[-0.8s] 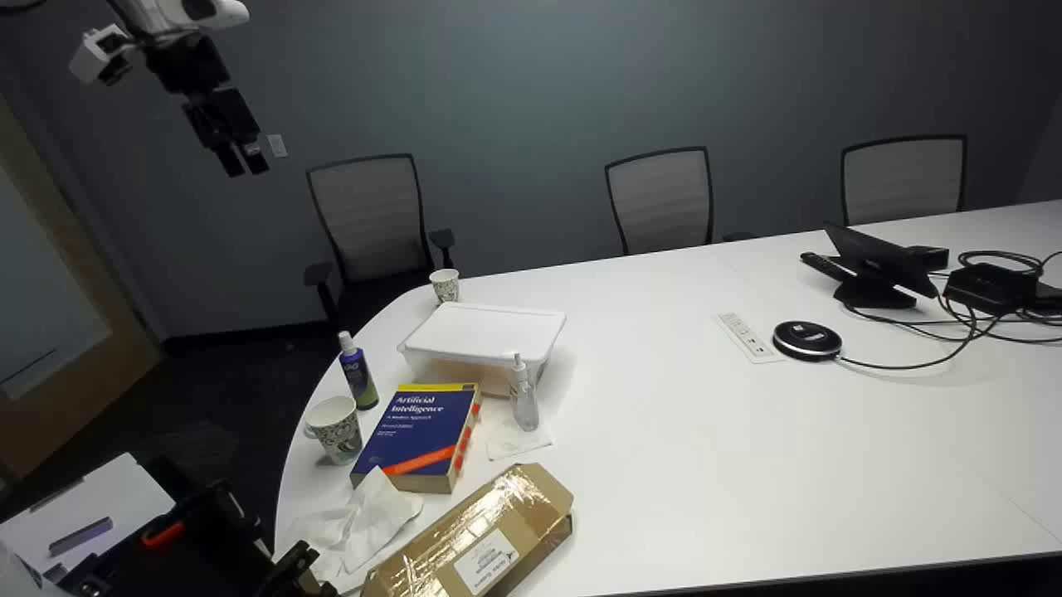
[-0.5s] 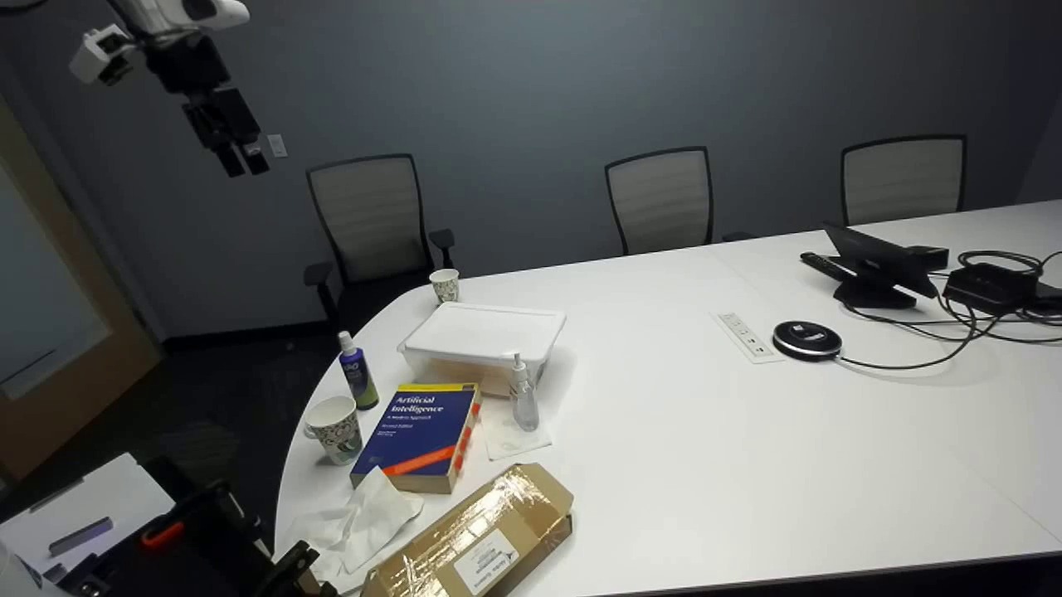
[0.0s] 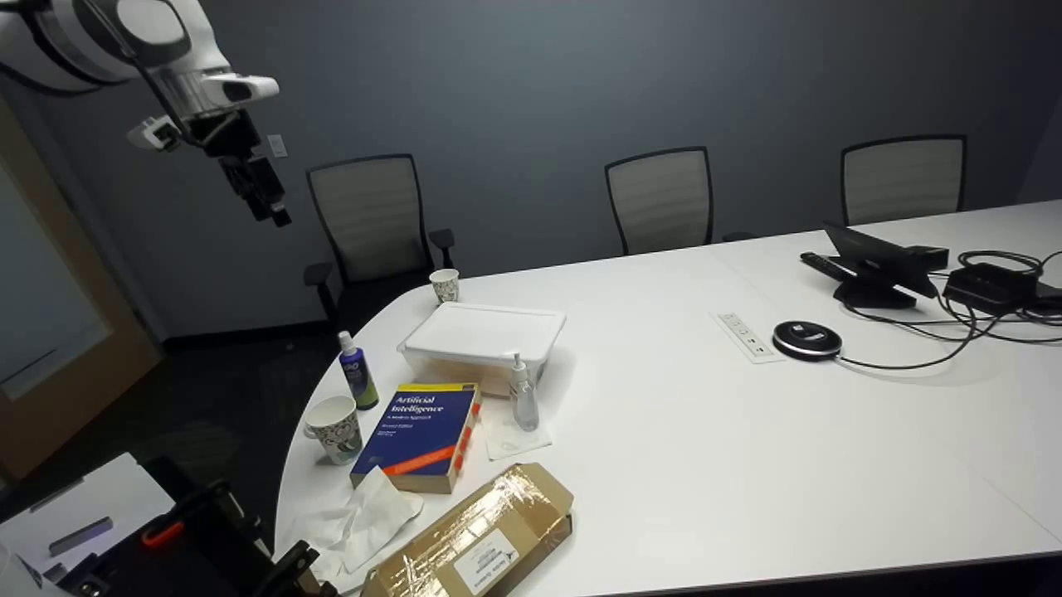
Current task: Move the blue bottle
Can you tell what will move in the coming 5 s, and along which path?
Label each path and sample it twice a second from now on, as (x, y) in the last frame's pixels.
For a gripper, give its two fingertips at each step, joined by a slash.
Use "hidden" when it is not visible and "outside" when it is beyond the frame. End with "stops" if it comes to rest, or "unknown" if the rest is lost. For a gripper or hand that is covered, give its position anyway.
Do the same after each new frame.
blue spray bottle: (358, 373) (358, 373) (358, 373) (358, 373) (358, 373) (358, 372) (362, 367) (387, 334) (413, 301) (456, 319) (505, 357)
gripper: (287, 225)/(267, 219) (311, 308)/(295, 295) (338, 346)/(322, 331) (347, 347)/(331, 333) (353, 351)/(338, 338) (352, 352)/(344, 345) (355, 351)/(351, 347) (361, 332)/(356, 328) (395, 274)/(392, 269) (459, 280)/(458, 274) (512, 319)/(511, 310)

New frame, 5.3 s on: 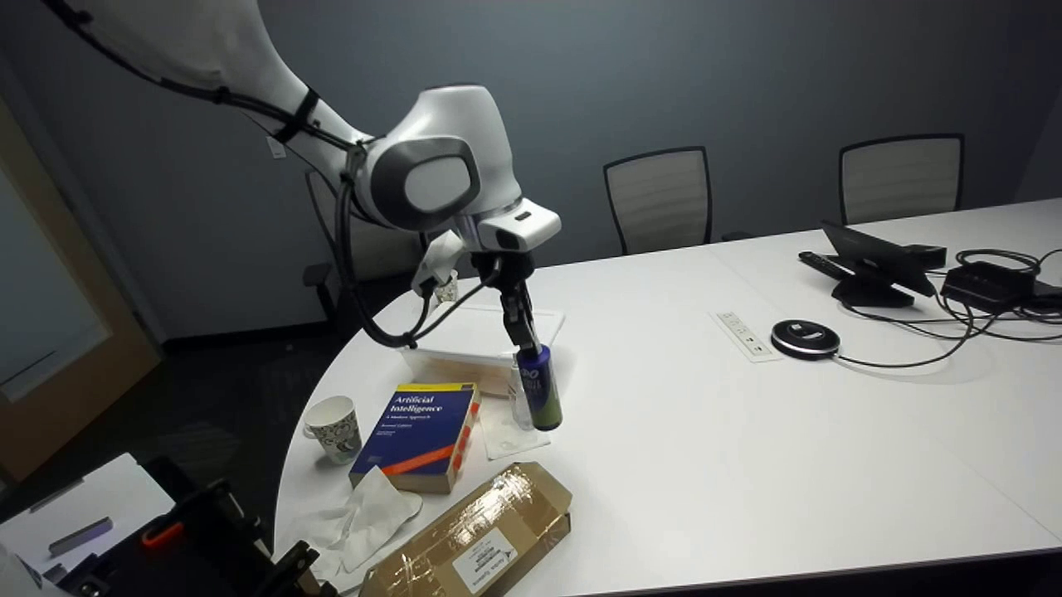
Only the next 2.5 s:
blue spray bottle: (538, 381) (548, 421) (563, 425) (563, 434) stops
gripper: (533, 356)/(532, 344) (546, 404)/(545, 392) (564, 404)/(563, 392) (562, 419)/(562, 400) (557, 386)/(555, 354) (485, 309)/(479, 288)

